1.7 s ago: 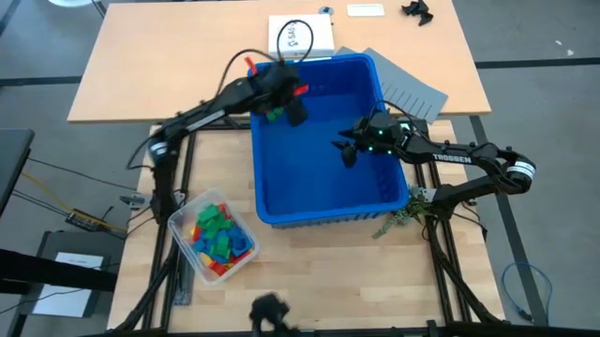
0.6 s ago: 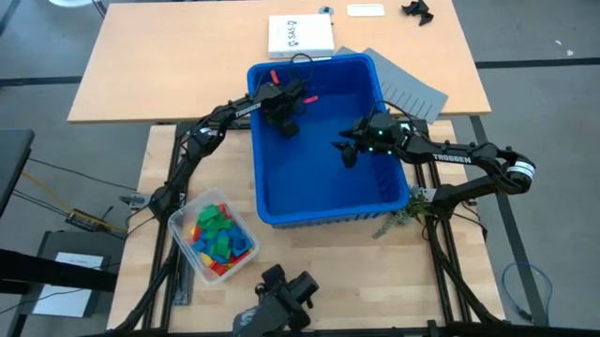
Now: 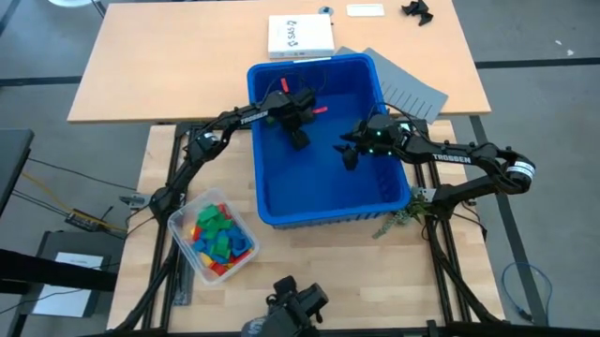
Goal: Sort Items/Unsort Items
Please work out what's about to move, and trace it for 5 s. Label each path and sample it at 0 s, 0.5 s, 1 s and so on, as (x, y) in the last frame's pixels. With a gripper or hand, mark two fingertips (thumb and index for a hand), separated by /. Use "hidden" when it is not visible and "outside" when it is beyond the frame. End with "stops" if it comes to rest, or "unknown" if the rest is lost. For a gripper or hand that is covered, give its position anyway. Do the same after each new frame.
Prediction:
green block: hidden hidden hidden (253, 172) (227, 221) (229, 232) stops
gloved human hand: (277, 323)/(268, 315) outside outside outside outside outside outside outside outside (265, 310)/(253, 301) (269, 319)/(257, 310)
robot's left gripper: (291, 127)/(298, 139) (301, 124)/(303, 131) (293, 126)/(296, 134) (246, 155)/(253, 162) (224, 203)/(230, 209) (218, 212)/(231, 224) (250, 143)/(263, 157) (278, 91)/(291, 104) (285, 80)/(297, 93) (273, 95)/(280, 109) (265, 103)/(269, 117)

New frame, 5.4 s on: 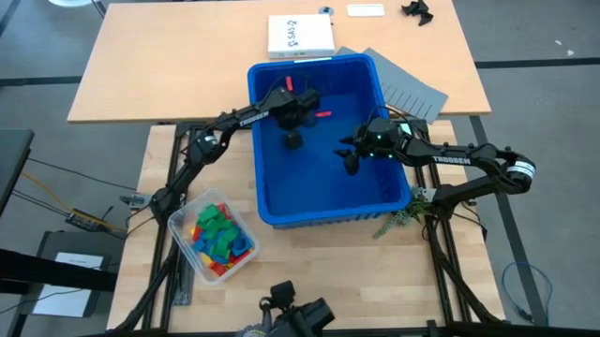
gloved human hand: (273, 332)/(262, 324) outside outside outside outside outside outside outside (272, 322)/(262, 314) (270, 310)/(259, 301) (266, 299)/(254, 289)
robot's left gripper: (283, 121)/(288, 134) (293, 137)/(299, 148) (297, 144)/(300, 153) (297, 133)/(300, 140) (267, 138)/(272, 146) (216, 186)/(222, 192) (211, 206)/(221, 218) (259, 125)/(271, 139) (293, 86)/(303, 101) (280, 85)/(285, 97) (273, 102)/(273, 104)

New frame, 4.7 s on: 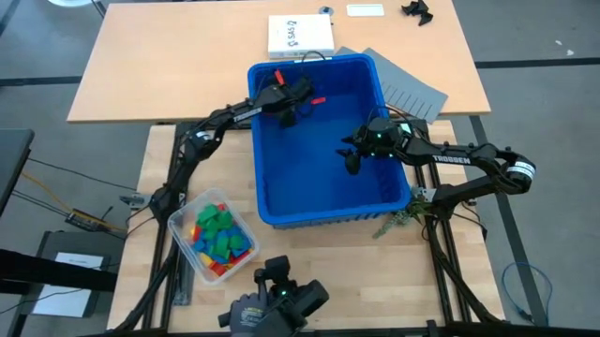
long red block: hidden hidden hidden hidden (299, 127) (304, 131) (309, 134) (312, 137) hidden hidden (283, 134)
robot's left gripper: (279, 92)/(281, 101) (269, 104)/(269, 104) (280, 113)/(280, 113) (298, 118)/(299, 120) (295, 114)/(304, 120) (297, 125)/(307, 129) (306, 128)/(317, 132) (308, 132)/(317, 138) (314, 135)/(319, 139) (312, 108)/(317, 114) (284, 114)/(290, 122)

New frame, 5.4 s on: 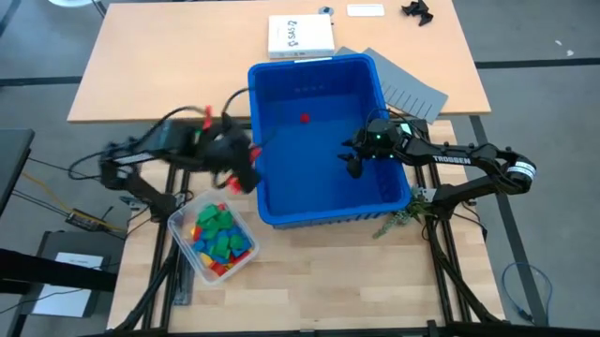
long red block: (233, 184) (225, 207) (216, 229) stops
small red cube: (305, 118) (305, 118) (305, 118) (305, 118) (305, 118) (305, 118) hidden (305, 118) hidden (294, 119) (277, 122)
robot's left gripper: (246, 151)/(252, 158) (216, 217)/(222, 224) (220, 210)/(229, 224) (272, 135)/(281, 150) (302, 92)/(309, 106) (311, 95)/(315, 109) (303, 108)/(306, 120) (302, 115)/(303, 127) (301, 117)/(302, 124) (309, 94)/(311, 102) (282, 105)/(284, 114)

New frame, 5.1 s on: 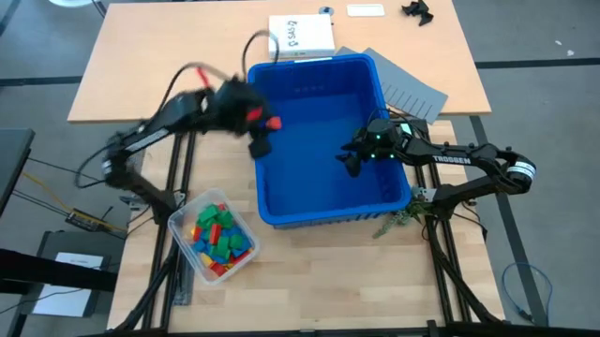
small red cube: (274, 123) (232, 195) (222, 223) stops
robot's left gripper: (273, 116)/(276, 125) (234, 190)/(237, 197) (214, 203)/(220, 220) (228, 179)/(230, 186) (228, 181)/(229, 183) (226, 194)/(226, 197) (222, 194)/(222, 196) (224, 185)/(224, 188) (232, 199)/(232, 201) stops
robot's right gripper: (335, 157)/(340, 148) (337, 158)/(339, 147) (341, 175)/(341, 163) (364, 154)/(364, 149) (372, 163)/(372, 163) (374, 166)/(374, 165) (376, 175)/(375, 174) stops

